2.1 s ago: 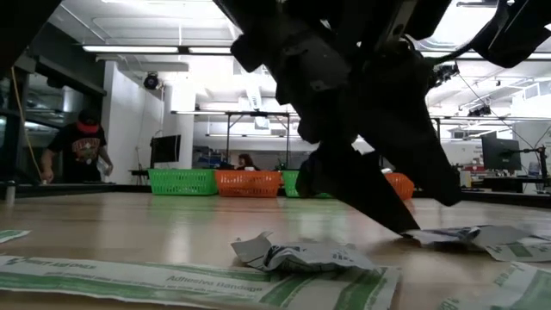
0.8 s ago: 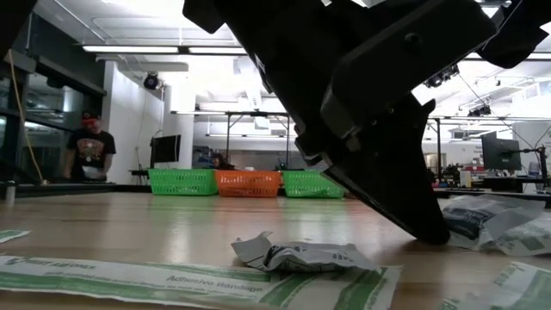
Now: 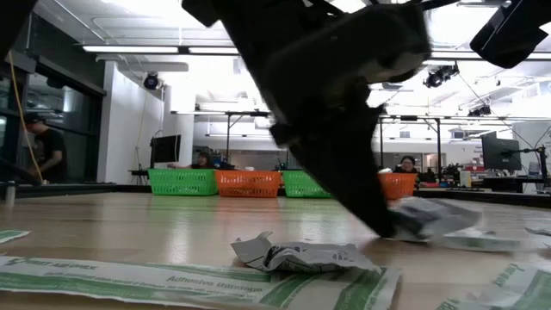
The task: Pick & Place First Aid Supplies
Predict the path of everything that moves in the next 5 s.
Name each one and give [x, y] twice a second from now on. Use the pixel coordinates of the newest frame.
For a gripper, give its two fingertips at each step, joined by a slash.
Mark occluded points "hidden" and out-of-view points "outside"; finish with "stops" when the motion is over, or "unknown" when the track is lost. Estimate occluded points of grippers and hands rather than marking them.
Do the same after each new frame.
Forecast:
white and navy wipe packet: [432, 219] [366, 88] [272, 98] [258, 125] [251, 133] [251, 151] [251, 160] [251, 168] stops
small green and white bandage: [476, 240] [444, 239] stops
robot's left gripper: [381, 239]/[381, 239] [327, 101]/[327, 101] [249, 101]/[249, 101] [242, 128]/[241, 128] [238, 132]/[238, 132] [242, 150]/[242, 150] [236, 169]/[236, 169] [238, 163]/[234, 165] [249, 130]/[244, 131] [241, 119]/[235, 117] [235, 42]/[230, 38]
robot's right gripper: [502, 39]/[489, 52] [498, 39]/[485, 52] [480, 38]/[471, 51] [446, 45]/[443, 55] [421, 68]/[423, 75] [412, 78]/[416, 84] [410, 77]/[414, 83] [408, 74]/[412, 81] [413, 76]/[416, 83] [421, 76]/[423, 85] [406, 25]/[403, 36]

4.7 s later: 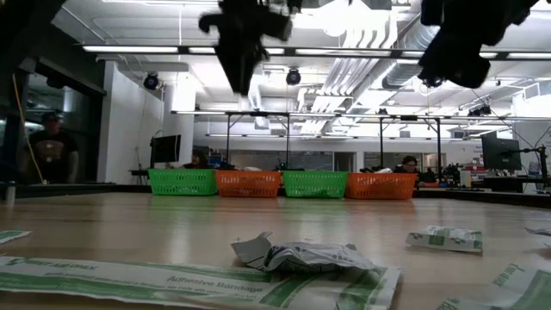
small green and white bandage: [444, 239] [444, 239] [444, 239] [444, 239] [444, 239] [444, 236] [438, 221] [418, 171] [391, 99] [383, 112] [376, 142]
robot's left gripper: [241, 98]/[235, 95] [226, 14]/[221, 11] outside outside outside outside outside outside outside outside [321, 6]/[322, 3]
robot's right gripper: [420, 69]/[420, 80] [411, 23]/[408, 34] [468, 105]/[460, 119] [462, 187]/[454, 195] [451, 245]/[446, 239] [457, 265]/[454, 255] [462, 258]/[462, 258] [437, 157]/[437, 157] [407, 77]/[407, 77] [396, 105]/[396, 105] [386, 137]/[386, 137]

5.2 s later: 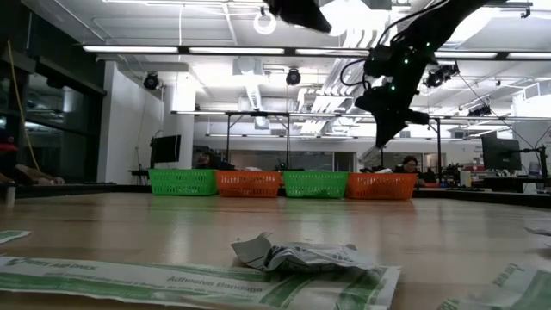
small green and white bandage: [371, 153] [368, 155] [368, 157] [373, 164] [378, 169] stops
robot's left gripper: [328, 29]/[329, 27] [292, 37]/[291, 34] [251, 35]/[248, 29] [237, 34]/[233, 28] [236, 33]/[232, 27] [237, 35]/[233, 29] [237, 39]/[235, 33] [237, 48]/[236, 42] [236, 53]/[236, 44] [241, 35]/[240, 25] outside
robot's right gripper: [379, 147]/[379, 147] [376, 149]/[376, 149] [377, 150]/[377, 150] [379, 161]/[379, 161] [376, 160]/[381, 161] [370, 155]/[383, 157] [363, 135]/[376, 138] [352, 102]/[362, 107] [351, 62]/[356, 71] [369, 56]/[368, 67] [422, 28]/[412, 50]

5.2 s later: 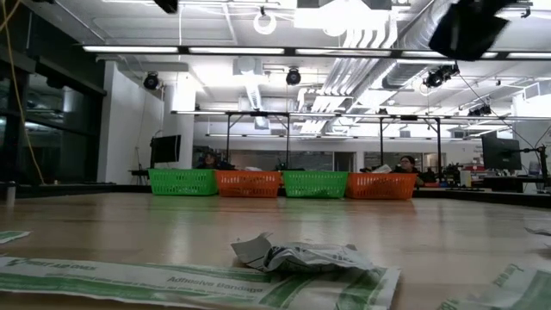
small white and navy packet: [546, 232] [546, 234] [546, 236] [540, 231] [534, 226] [436, 153] [330, 69] [296, 48] [294, 54] [293, 54] [291, 50]
robot's left gripper: outside outside outside outside outside outside [187, 4]/outside [235, 43]/[240, 35] [281, 49]/[287, 42] [285, 53]/[292, 45] [288, 50]/[289, 48]
robot's right gripper: [477, 19]/[456, 51] outside/[536, 173] outside outside outside [451, 163]/[451, 163] [323, 64]/[323, 64] [298, 56]/[298, 56] [299, 64]/[299, 64] [295, 60]/[295, 60] [293, 56]/[293, 56]

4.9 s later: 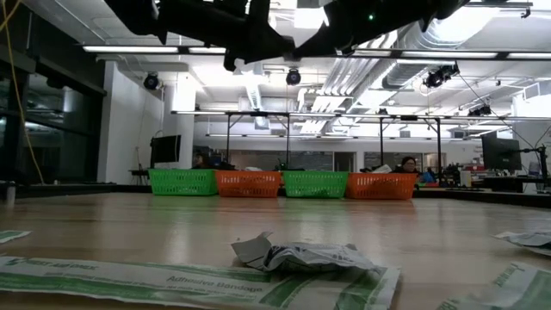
small white and navy packet: [291, 50] [290, 51] [269, 81] [237, 110] [204, 140] [189, 163] [186, 183] stops
robot's left gripper: [286, 51]/[291, 47] [288, 49]/[288, 49] [270, 78]/[270, 78] [243, 118]/[243, 118] [200, 137]/[200, 137] [185, 161]/[185, 160] [187, 156]/[191, 154] [211, 106]/[213, 103] [234, 75]/[235, 71] [229, 35]/[227, 27] [215, 10]/outside
robot's right gripper: [293, 56]/[293, 56] [293, 56]/[293, 56] [313, 51]/[319, 55] [334, 66]/[342, 67] [342, 73]/[352, 74] [346, 76]/[356, 77] [345, 84]/[355, 86] [346, 83]/[349, 91] [390, 76]/[380, 90] [459, 50]/[433, 76] outside/[516, 141]

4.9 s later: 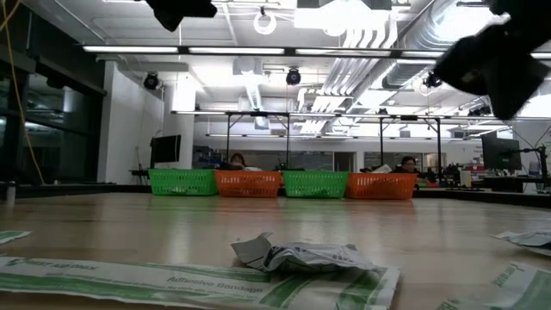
white packet with dark print: [531, 239] [531, 239] [530, 235] [517, 221] [519, 175] [451, 123] [366, 71] [311, 37] [310, 43] [311, 46] [311, 48]
long green and white bandage: [537, 246] [537, 246] [534, 242] [520, 236] stops
robot's left gripper: [216, 12]/[212, 2] [213, 7]/outside [213, 8]/outside [212, 9]/outside [212, 9]/outside [217, 7]/outside [222, 17]/[223, 10] [263, 23]/[268, 11] [293, 39]/[301, 22] [311, 47]/[320, 34] [313, 49]/[313, 49]
robot's right gripper: outside/[506, 114] outside outside outside outside [431, 82]/[431, 82] [343, 49]/[343, 49] [314, 43]/[314, 43] [316, 50]/[316, 50] stops

